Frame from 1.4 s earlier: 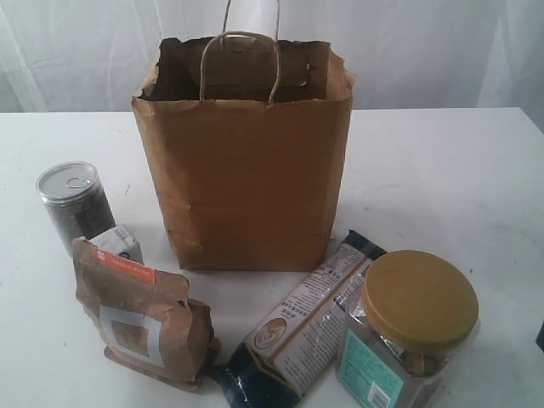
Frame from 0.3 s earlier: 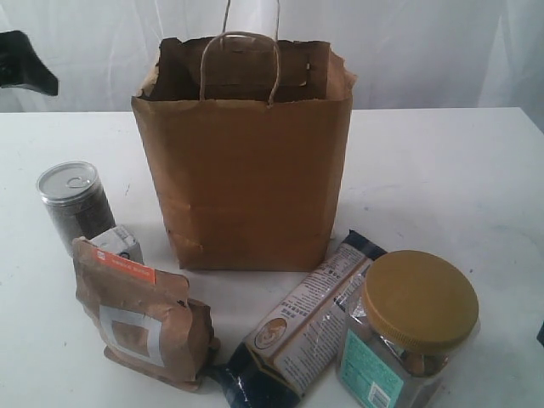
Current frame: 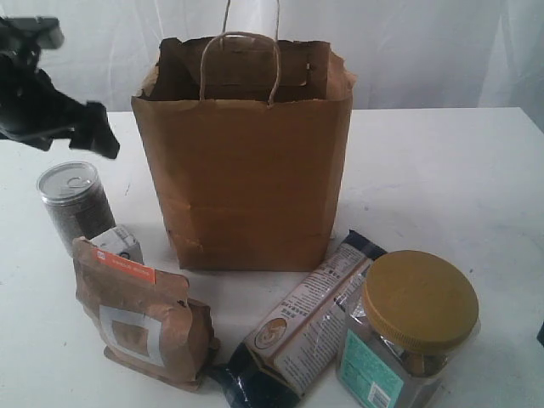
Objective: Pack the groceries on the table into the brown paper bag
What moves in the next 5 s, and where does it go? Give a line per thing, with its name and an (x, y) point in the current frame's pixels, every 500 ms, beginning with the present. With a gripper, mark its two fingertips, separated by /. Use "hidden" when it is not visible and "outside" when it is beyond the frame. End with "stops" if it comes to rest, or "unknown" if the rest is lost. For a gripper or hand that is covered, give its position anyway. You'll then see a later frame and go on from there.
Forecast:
dark can with silver lid: (78, 212) (74, 210) (69, 207) (65, 204) (104, 76) (150, 11) (205, 39) (235, 61) (228, 75) (227, 76) hidden
robot's left gripper: (66, 86)/(136, 88) (67, 120)/(135, 134) (67, 124)/(132, 138) (64, 111)/(121, 123) outside outside outside outside/(263, 3) (239, 8)/(262, 25) (240, 8)/(262, 25) (236, 29)/(256, 56)

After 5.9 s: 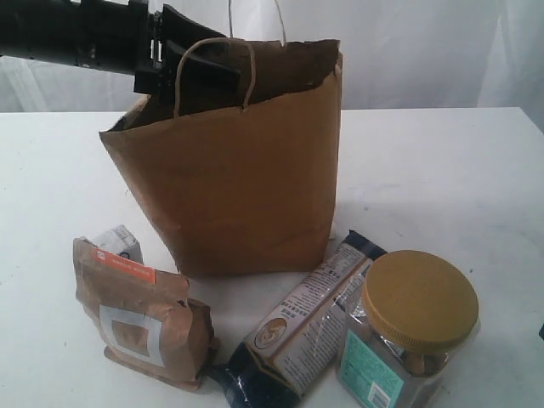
robot's left gripper: (231, 16)/(259, 46) outside outside outside outside outside outside outside outside stops
robot's right gripper: outside outside outside outside outside (425, 216)/(425, 216) (408, 280)/(448, 210) (385, 298)/(427, 232) (379, 293)/(424, 230) (373, 296)/(428, 241) (373, 298)/(441, 255)

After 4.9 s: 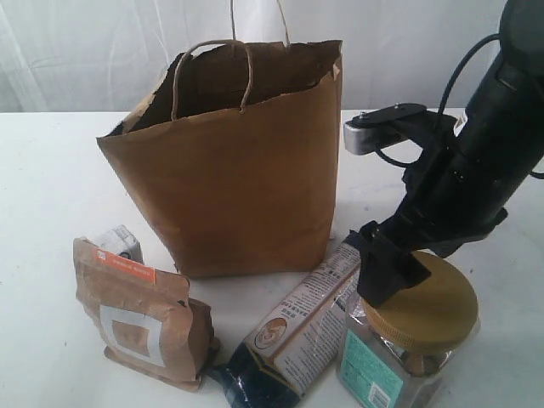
clear nut jar with gold lid: (408, 335) (406, 337) (407, 337) (407, 337) (417, 340) (422, 342) (419, 347) (404, 325) (343, 304) (238, 233) (169, 76)
robot's right gripper: (370, 300)/(434, 255) (364, 294)/(440, 261) (360, 234)/(433, 197) (350, 289)/(397, 211) (388, 328)/(425, 240) (374, 319)/(437, 246) (373, 344)/(433, 279) (362, 326)/(427, 266) (291, 257)/(376, 215) (178, 109)/(290, 104) outside

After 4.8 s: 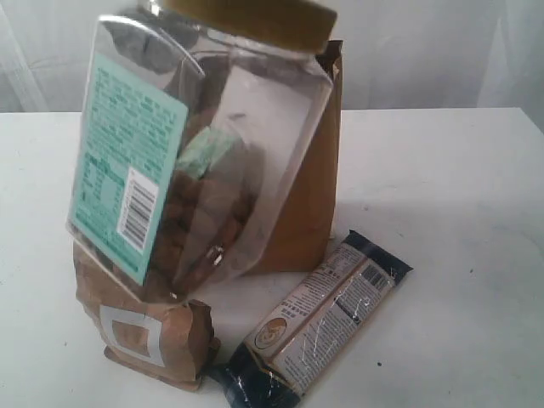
clear nut jar with gold lid: (201, 143) (164, 7) (268, 5) (255, 30) (248, 64) (248, 95) (262, 115) (272, 128) hidden hidden hidden
robot's right gripper: outside outside outside outside (175, 4)/outside (190, 65)/(244, 15) (222, 88)/(275, 40) (227, 102)/(280, 56) (226, 103)/(285, 50) (236, 99)/(299, 45) (179, 37)/outside

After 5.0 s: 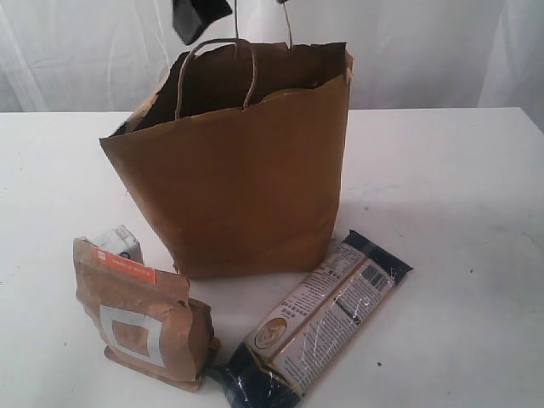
brown pouch with orange label: (142, 316) (142, 316) (142, 316) (152, 305) (150, 308) (143, 310) (135, 311) (145, 233) (184, 39) (205, 10) (217, 26)
robot's right gripper: (179, 37)/outside outside (30, 322)/(104, 237) (151, 327)/(171, 268) (148, 297)/(171, 231) (150, 347)/(179, 291) (149, 365)/(176, 322) (82, 269)/(120, 229) outside (210, 8)/outside (213, 42)/outside

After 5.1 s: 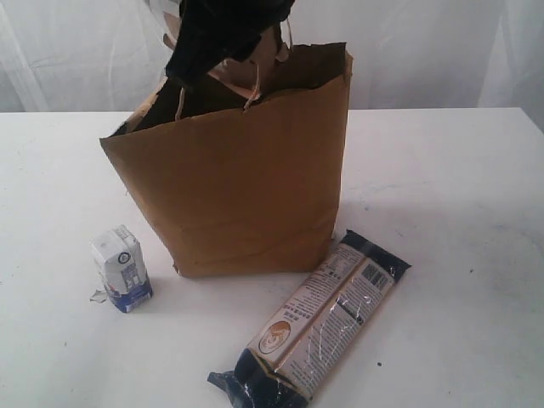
brown pouch with orange label: (219, 30) (196, 51) (184, 59) (200, 57) (217, 55) (183, 89) (183, 97) (190, 101) (201, 96) (218, 83) (218, 83)
robot's right gripper: (219, 45)/(248, 1) (212, 81)/(230, 35) (170, 73)/(183, 27) (206, 61)/(224, 16) (247, 84)/(255, 36) (196, 111)/(201, 68) (201, 106)/(217, 59) (206, 94)/(225, 42) (205, 100)/(230, 29) (181, 70)/(221, 3) outside

